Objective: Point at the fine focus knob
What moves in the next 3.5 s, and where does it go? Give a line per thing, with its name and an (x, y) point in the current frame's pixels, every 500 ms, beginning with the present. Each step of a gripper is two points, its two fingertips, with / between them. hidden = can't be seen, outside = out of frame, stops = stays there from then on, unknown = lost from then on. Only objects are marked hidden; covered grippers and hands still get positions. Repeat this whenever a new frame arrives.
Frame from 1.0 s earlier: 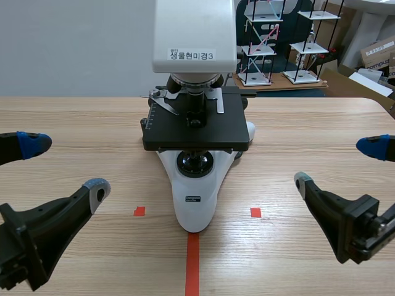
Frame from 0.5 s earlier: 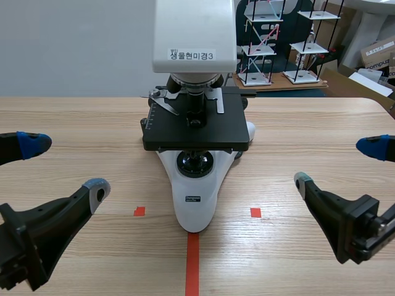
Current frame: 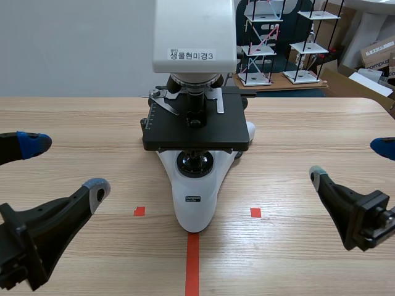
robot's right gripper: (324, 172)/(383, 146) (334, 138)/(336, 137) (311, 114)/(311, 114) (296, 102)/(296, 102) (285, 109)/(285, 109) stops

